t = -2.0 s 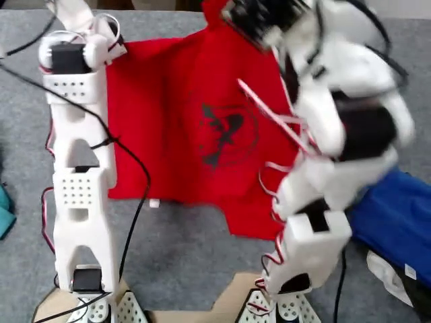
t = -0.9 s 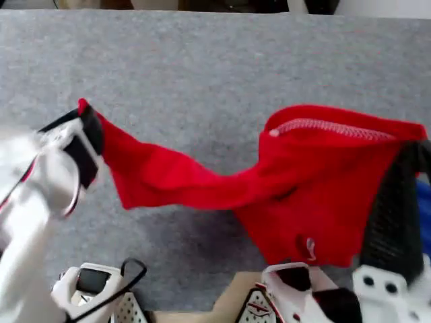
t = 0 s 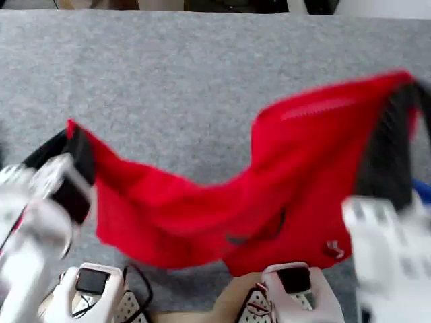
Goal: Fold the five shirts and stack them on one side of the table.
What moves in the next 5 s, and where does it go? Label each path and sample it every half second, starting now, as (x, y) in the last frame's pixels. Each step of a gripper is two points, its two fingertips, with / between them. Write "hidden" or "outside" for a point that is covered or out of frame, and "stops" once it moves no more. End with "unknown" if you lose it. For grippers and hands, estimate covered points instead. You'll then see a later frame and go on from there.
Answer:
red t-shirt: (256, 188) (224, 154) (210, 150) (211, 166) (214, 178) (215, 181) (215, 182) (215, 183) (215, 183) (215, 183) (213, 177)
left gripper: (79, 128)/(69, 130) (96, 89)/(90, 91) (105, 85)/(100, 86) (123, 119)/(119, 120) (121, 163)/(116, 163) (120, 187)/(115, 187) (124, 194)/(114, 195) (129, 199)/(113, 200) (119, 153)/(96, 154) (125, 151)/(115, 151) (123, 139)/(117, 139)
right gripper: (405, 85)/(418, 82) (306, 19)/(314, 14) (278, 41)/(285, 38) (283, 81)/(289, 79) (308, 134)/(314, 132) (312, 185)/(318, 182) (308, 196)/(317, 189) (304, 200)/(317, 190) (301, 196)/(319, 185) (299, 154)/(308, 150) (298, 139)/(304, 137)

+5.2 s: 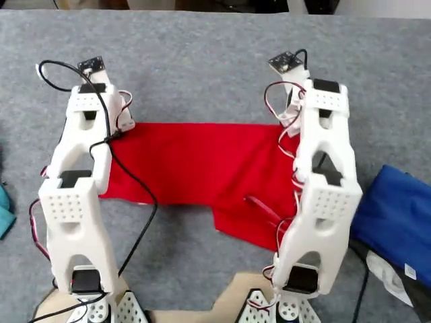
red t-shirt: (211, 175) (208, 170) (208, 170) (208, 170) (206, 169) (203, 165) (199, 163) stops
left gripper: (121, 134)/(116, 135) (117, 126)/(112, 127) (106, 124)/(102, 125) (113, 128)/(108, 129) (121, 129)/(116, 130) (117, 123)/(113, 124) (113, 121)/(108, 122) (108, 121)/(103, 122) (107, 120)/(102, 121) (103, 115)/(99, 116) (100, 111)/(95, 111)
right gripper: (298, 136)/(303, 135) (303, 121)/(308, 120) (306, 130)/(311, 128) (294, 155)/(299, 153) (290, 152)/(296, 150) (290, 150)/(296, 148) (286, 159)/(292, 156) (274, 178)/(281, 174) (262, 185)/(269, 180) (274, 171)/(281, 167) (287, 156)/(293, 153)

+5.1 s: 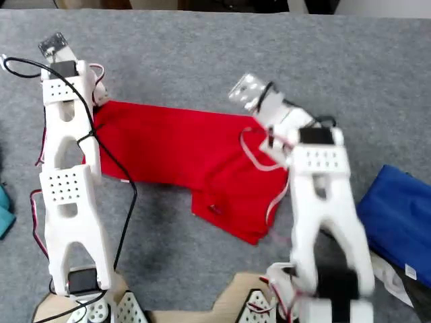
red t-shirt: (197, 162) (197, 160) (197, 160) (197, 160) (197, 160) (197, 160) (197, 160) (197, 160) (197, 160) (197, 158) (194, 152)
left gripper: (99, 110)/(94, 110) (102, 114)/(97, 114) (102, 114)/(97, 114) (76, 118)/(72, 119) (49, 121)/(44, 122) stops
right gripper: (290, 153)/(296, 150) (295, 144)/(300, 142) (293, 157)/(298, 154) (260, 190)/(268, 181) (223, 217)/(236, 200) (215, 215)/(232, 195) (217, 217)/(233, 196) (225, 227)/(239, 208) (229, 230)/(237, 218) (236, 213)/(241, 208) (242, 184)/(246, 179)

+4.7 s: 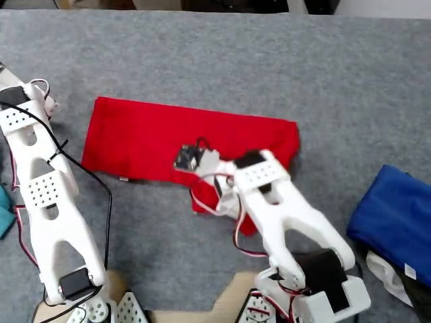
red t-shirt: (196, 157) (193, 149) (191, 141) (191, 141) (191, 141) (191, 141) (191, 141) (191, 141) (178, 140) (165, 138) (175, 139)
left gripper: (48, 121)/(44, 122) (48, 121)/(44, 122) (48, 121)/(44, 122) (48, 121)/(44, 122) (58, 90)/(35, 108) (73, 104)/(49, 117) (89, 118)/(62, 126) (104, 133)/(75, 136) (89, 131)/(76, 133) (82, 120)/(76, 121) (126, 112)/(121, 113)
right gripper: (241, 204)/(245, 199) (242, 170)/(246, 166) (243, 137)/(246, 132) (252, 128)/(263, 116) (279, 115)/(286, 111) (293, 114)/(299, 112) (308, 114)/(313, 113) (322, 113)/(327, 114) (322, 113)/(327, 114) (335, 114)/(340, 115) (351, 115)/(356, 116)

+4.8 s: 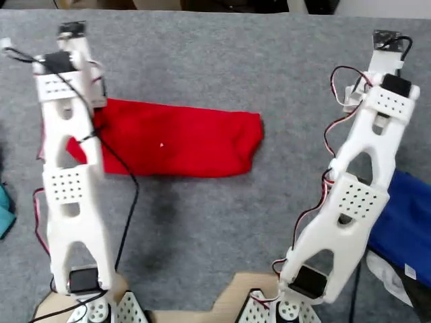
red t-shirt: (165, 139) (191, 141) (203, 142) (205, 142) (207, 142) (208, 142) (207, 142) stops
left gripper: (96, 111)/(91, 112) (171, 113)/(166, 113) (221, 131)/(215, 129) (235, 135)/(229, 134) (249, 140)/(243, 138) (245, 139)/(240, 138) (215, 131)/(209, 130) (184, 123)/(179, 123) (160, 116)/(155, 117) (145, 112)/(141, 113) (131, 107)/(126, 109)
right gripper: (350, 115)/(356, 116) (352, 115)/(358, 116) (354, 116)/(360, 118) (354, 116)/(360, 118) (354, 116)/(360, 118) (353, 116)/(358, 118) (350, 117)/(355, 118) (346, 117)/(352, 118) (331, 115)/(336, 115) (297, 108)/(303, 108) (264, 102)/(269, 101)

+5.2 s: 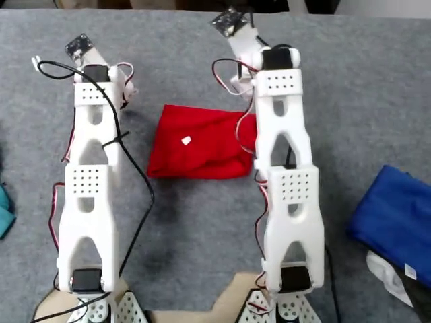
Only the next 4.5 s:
red t-shirt: (204, 142) (204, 142) (204, 142) (204, 142) (204, 143) (204, 145) (205, 153) stops
right gripper: (251, 100)/(256, 98) (232, 109)/(237, 106) (213, 123)/(218, 120) (210, 135)/(214, 132) (220, 142)/(225, 139) (233, 154)/(238, 151) (244, 155)/(249, 151) (242, 159)/(246, 155) (239, 162)/(244, 159) (236, 166)/(241, 163)

